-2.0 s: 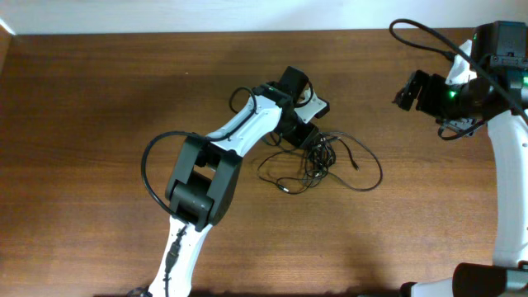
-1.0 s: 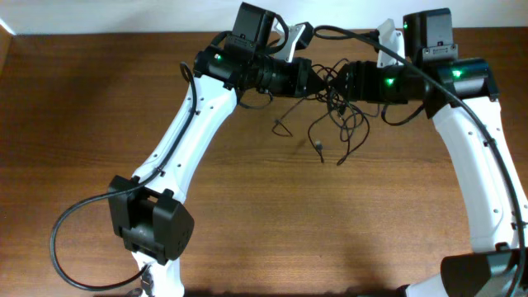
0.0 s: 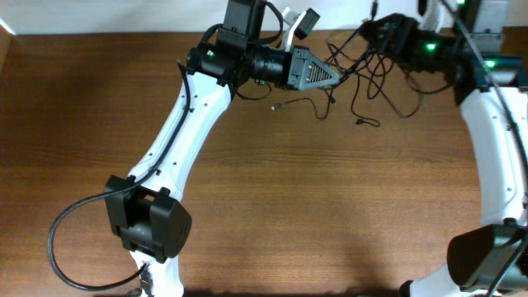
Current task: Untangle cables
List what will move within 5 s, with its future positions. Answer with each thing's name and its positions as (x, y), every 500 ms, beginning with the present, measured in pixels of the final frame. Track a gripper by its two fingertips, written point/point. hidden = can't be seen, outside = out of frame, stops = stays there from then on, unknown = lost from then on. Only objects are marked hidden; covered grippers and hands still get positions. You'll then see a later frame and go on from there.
thick black USB cable: (367, 78) (340, 91) (319, 101) (326, 104) (333, 107) (351, 132) (351, 132) (351, 129) (347, 115) (346, 97) (342, 88)
thin black cable: (346, 83) (323, 91) (305, 98) (314, 102) (322, 107) (350, 134) (345, 135) (341, 133) (335, 117) (330, 97) (317, 85)
thin black cable: (363, 84) (335, 95) (314, 104) (325, 109) (337, 113) (361, 137) (357, 138) (354, 136) (350, 122) (345, 104) (328, 94)
robot's left gripper: (335, 80)/(335, 80) (307, 74)/(307, 74) (307, 74)/(307, 74) (313, 78)/(313, 78) (278, 66)/(278, 66) (266, 60)/(289, 72) (324, 87)/(335, 105) (332, 96)/(342, 112) (319, 69)/(319, 69) (287, 67)/(287, 67) (247, 52)/(247, 52)
robot's right gripper: (369, 27)/(383, 39) (449, 41)/(457, 59) (330, 75)/(353, 82) (311, 71)/(329, 78) (323, 91)/(323, 91) (348, 129)/(348, 128) (347, 122)/(347, 122) (343, 113)/(343, 113) (337, 124)/(337, 124) (447, 94)/(447, 94) (481, 131)/(481, 131)

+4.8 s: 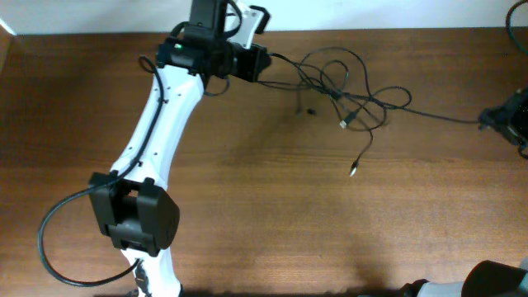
thick black USB cable: (351, 92) (330, 83) (289, 92) (274, 103) (281, 83) (276, 65) (283, 55) (305, 66) (318, 83) (305, 87) (318, 113)
thin black cable: (330, 92) (297, 74) (252, 87) (256, 92) (268, 81) (268, 70) (282, 64) (318, 81) (338, 92) (355, 99) (361, 126)
thin black cable: (342, 99) (305, 86) (260, 97) (262, 106) (274, 91) (275, 82) (291, 74) (326, 91) (359, 103) (384, 111) (392, 140)
robot's left gripper: (265, 60)/(265, 60) (211, 13)/(211, 13) (198, 21)/(198, 21) (242, 28)/(242, 28) (261, 2)/(261, 2) outside outside outside (198, 53)/(198, 53) (154, 57)/(159, 57) (167, 58)/(195, 67)
robot's right gripper: (485, 118)/(485, 118) (487, 143)/(487, 143) (429, 129)/(451, 139) (353, 99)/(389, 105) (293, 82)/(324, 84) (288, 50)/(310, 52) (295, 40)/(296, 40) (358, 86)/(358, 86) (442, 106)/(442, 106) (485, 128)/(485, 128) (468, 133)/(470, 134)

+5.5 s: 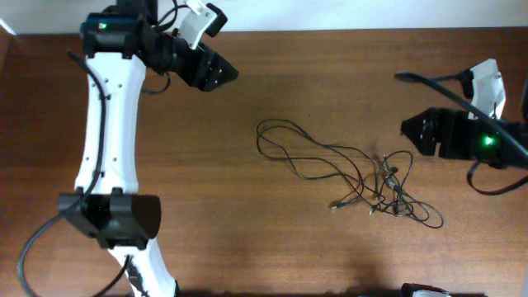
thick black USB cable: (351, 172) (351, 172) (351, 172) (323, 145) (302, 123) (308, 120) (309, 116) (283, 102) (256, 85) (267, 101) (264, 109)
thin black cable: (367, 181) (367, 181) (367, 181) (340, 147) (318, 118) (321, 109) (322, 102) (274, 83) (243, 74) (275, 85) (278, 108)
thin black cable: (392, 191) (392, 191) (392, 191) (362, 147) (338, 109) (337, 99) (335, 93) (281, 81) (247, 76) (275, 90) (280, 141)
robot's left gripper: (217, 56)/(237, 73) (279, 74)/(295, 105) (287, 100)/(305, 111) (265, 75)/(286, 81) (322, 66)/(333, 75) (342, 74)/(350, 86) (348, 82)/(348, 82) (309, 53)/(310, 53) (265, 30)/(266, 30) (285, 31)/(293, 31) (292, 13)/(292, 13)
robot's right gripper: (404, 124)/(437, 128) (409, 126)/(445, 139) (404, 141)/(435, 150) (383, 160)/(383, 160) (355, 78)/(355, 78) (356, 42)/(356, 42) (373, 43)/(373, 43) (461, 95)/(461, 95) (421, 96)/(441, 101) (309, 70)/(330, 69) (282, 60)/(303, 61)

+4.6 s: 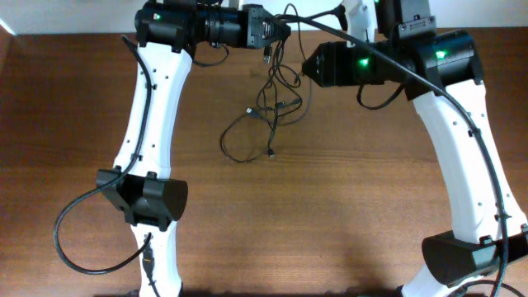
thick black USB cable: (268, 103) (264, 108) (264, 96) (253, 91) (270, 90) (265, 91) (260, 92) (261, 91) (261, 87) (254, 73) (262, 62)
thin black cable: (279, 87) (278, 106) (277, 89) (242, 75) (271, 63) (267, 67) (258, 71) (254, 80) (260, 102) (268, 121) (285, 128)
thin black cable: (279, 92) (280, 141) (277, 144) (285, 164) (287, 161) (284, 161) (280, 161) (280, 161) (285, 160) (304, 157) (364, 156)
robot's left gripper: (289, 31)/(289, 31) (291, 11)/(291, 11) outside outside outside outside outside outside outside outside (209, 12)/(209, 12)
robot's right gripper: (304, 67)/(325, 67) (284, 60)/(305, 61) (305, 25)/(309, 26) (452, 64)/(453, 64) (344, 70)/(373, 70) (285, 50)/(309, 53) (273, 61)/(289, 68) (255, 79)/(277, 75) (256, 83)/(279, 78) (368, 75)/(368, 75) (458, 117)/(458, 117)

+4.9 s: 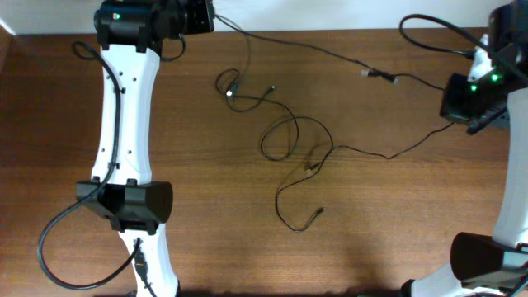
thick black USB cable: (268, 62) (223, 59) (252, 50) (223, 37) (212, 37) (217, 37) (156, 57) (119, 111) (74, 163) hidden hidden
thin black cable: (285, 128) (285, 125) (285, 125) (268, 130) (268, 132) (283, 143) (300, 146) (296, 149) stops
thin black cable: (363, 155) (367, 159) (332, 181) stops
robot's left gripper: (212, 12)/(212, 12) (201, 5)/(201, 5) outside outside outside outside outside (62, 14)/(62, 14) outside outside outside
robot's right gripper: (452, 116)/(453, 116) (456, 115)/(456, 115) (386, 104)/(417, 107) (269, 92)/(293, 91) (206, 111)/(226, 107) (250, 132)/(251, 132) (327, 131)/(327, 131) (302, 121)/(335, 122) (306, 95)/(342, 94) (308, 98)/(344, 97) (309, 102)/(345, 101)

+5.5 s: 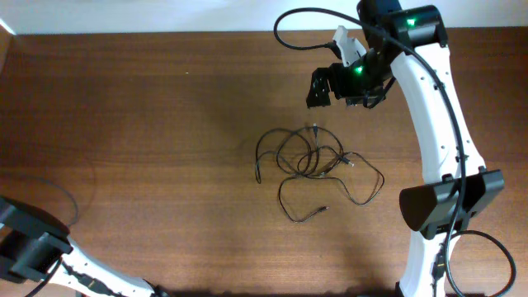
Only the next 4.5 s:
thick black USB cable: (45, 190) (56, 180) stops
thin black cable: (295, 151) (295, 151) (295, 151) (295, 151) (296, 132) (287, 107) (262, 116) (264, 127) (266, 134) (213, 33)
thin black cable: (332, 181) (332, 181) (332, 181) (332, 181) (331, 181) (326, 179) (316, 176) (312, 175) (312, 175) hidden
robot's left gripper: outside outside (138, 85)/(162, 79) (259, 135)/(279, 148) (256, 135)/(256, 135) outside (148, 30)/(148, 30) (247, 109)/(262, 118) (252, 128)/(257, 131) outside
robot's right gripper: (309, 103)/(345, 101) (309, 105)/(346, 104) (327, 98)/(366, 101) (361, 93)/(400, 100) (362, 94)/(400, 101) (362, 95)/(401, 102) (355, 97)/(395, 103) stops

